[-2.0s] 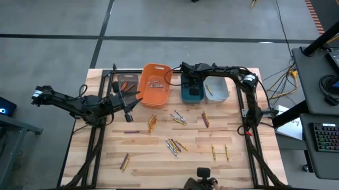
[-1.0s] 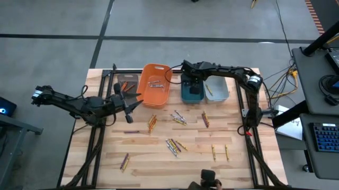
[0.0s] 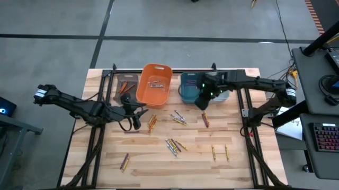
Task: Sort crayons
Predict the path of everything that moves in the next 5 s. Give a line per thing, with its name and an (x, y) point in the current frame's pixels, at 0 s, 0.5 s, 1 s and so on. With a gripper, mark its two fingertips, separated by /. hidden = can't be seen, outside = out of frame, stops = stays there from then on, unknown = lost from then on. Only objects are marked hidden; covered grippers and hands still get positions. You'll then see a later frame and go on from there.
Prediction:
robot's left gripper: (146, 105)/(148, 109) (149, 104)/(151, 108) (150, 101)/(151, 106) (150, 99)/(152, 104) (151, 98)/(152, 103) (151, 98)/(152, 103) (151, 98)/(152, 103) (151, 98)/(152, 103) (151, 98)/(152, 103) (150, 96)/(151, 101) (146, 87)/(148, 91)
robot's right gripper: (200, 99)/(202, 98) (210, 125)/(211, 123) (226, 142)/(228, 141) (227, 153)/(231, 151) (227, 151)/(230, 150) (227, 151)/(228, 151) (223, 142)/(223, 142) (197, 115)/(197, 115) (183, 94)/(183, 94) (192, 77)/(192, 77) (210, 77)/(210, 77)

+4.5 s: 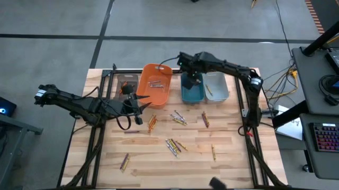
robot's left gripper: (150, 96)/(151, 101) (146, 87)/(148, 91) (145, 70)/(147, 75) (140, 58)/(143, 62) (140, 58)/(143, 63) (140, 59)/(143, 63) (140, 60)/(143, 64) (140, 62)/(143, 67) (143, 81)/(145, 85) (141, 108)/(142, 112) (137, 127)/(137, 131)
robot's right gripper: (192, 77)/(192, 77) (210, 77)/(210, 77) (211, 82)/(211, 82) (210, 85)/(210, 85) (214, 89)/(214, 89) (215, 88)/(215, 88) (214, 86)/(214, 86) (213, 87)/(216, 86) (210, 82)/(214, 81) (200, 85)/(204, 82) (194, 93)/(197, 90)

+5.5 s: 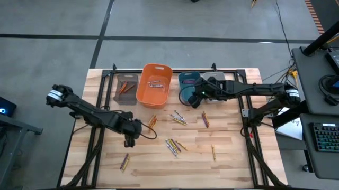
purple crayon: hidden hidden hidden hidden hidden (154, 114) (158, 111) (164, 107) (167, 106) (169, 105) (169, 104)
robot's left gripper: (134, 130)/(134, 134) (132, 129)/(132, 133) (132, 130)/(133, 134) (133, 131)/(133, 132) (142, 122)/(142, 122) (154, 117)/(154, 117) (162, 109)/(162, 109) (169, 105)/(169, 105) (171, 104)/(171, 104) (173, 103)/(173, 103) (173, 103)/(174, 105)
robot's right gripper: (192, 93)/(195, 89) (191, 93)/(194, 90) (191, 93)/(194, 90) (191, 93)/(194, 90) (184, 94)/(186, 90) (170, 103)/(170, 98) (170, 107)/(170, 100) (170, 107)/(170, 101) (170, 107)/(170, 100) (170, 106)/(170, 101) (170, 104)/(170, 103)

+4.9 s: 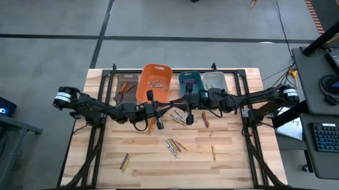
purple crayon: (169, 105) (169, 100) hidden hidden hidden hidden hidden hidden (187, 87) stops
robot's left gripper: (173, 103)/(174, 104) (171, 101)/(173, 106) (160, 94)/(162, 99) (159, 95)/(161, 100) (158, 96)/(161, 100) (156, 98)/(159, 103) (148, 115)/(150, 119) (137, 138)/(139, 141) (134, 145)/(136, 148) (143, 129)/(144, 134) (148, 119)/(150, 123)
robot's right gripper: (170, 104)/(170, 103) (171, 98)/(171, 98) (182, 82)/(182, 82) (186, 80)/(187, 80) (184, 80)/(186, 78) (183, 81)/(185, 78) (180, 87)/(181, 84) (176, 96)/(178, 93) (178, 106)/(178, 103) (185, 119)/(185, 117) (185, 122)/(186, 119)

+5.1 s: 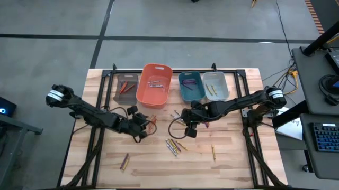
yellow crayon: (151, 120) (151, 120) (151, 120) (151, 120) (151, 120) (151, 120) (151, 119) (151, 117) (152, 113) (158, 113) (161, 113)
orange crayon: (152, 122) (152, 122) (152, 122) (152, 122) (156, 125) (159, 128) (160, 130) stops
orange crayon: (153, 125) (153, 125) (153, 125) (153, 125) (160, 130) (166, 134) stops
yellow crayon: (153, 127) (153, 127) (153, 127) (153, 127) (161, 132) (168, 136) stops
robot's left gripper: (149, 117)/(150, 121) (149, 115)/(151, 119) (149, 115)/(151, 118) (150, 117)/(152, 121) (149, 117)/(152, 121) (148, 118)/(150, 122) (147, 120)/(148, 121) (150, 119)/(150, 119) (152, 112)/(152, 112) (159, 112)/(159, 112) (162, 112)/(162, 112)
robot's right gripper: (185, 122)/(186, 119) (185, 121)/(186, 118) (184, 121)/(185, 118) (183, 121)/(184, 118) (183, 121)/(184, 118) (183, 121)/(184, 118) (183, 120)/(183, 118) (176, 121)/(176, 118) (165, 115)/(166, 112) (160, 112)/(161, 107) (159, 114)/(159, 110)

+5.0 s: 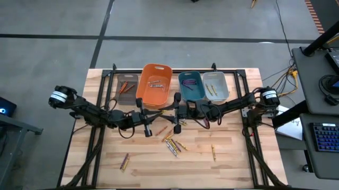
yellow crayon: (161, 113) (160, 112) (162, 104) hidden hidden (209, 84) hidden hidden hidden hidden hidden
robot's left gripper: (162, 112)/(162, 112) (161, 109)/(162, 111) (160, 105)/(161, 109) (157, 97)/(159, 102) (156, 96)/(159, 100) (156, 96)/(159, 100) (160, 100)/(162, 104) (157, 115)/(158, 119) (158, 125)/(159, 130) stops
robot's right gripper: (159, 114)/(159, 110) (159, 110)/(159, 110) (161, 102)/(161, 102) (171, 86)/(171, 85) (208, 78)/(208, 78) (210, 82)/(212, 81) (204, 81)/(208, 79) (198, 88)/(202, 85) (194, 95)/(197, 92) stops

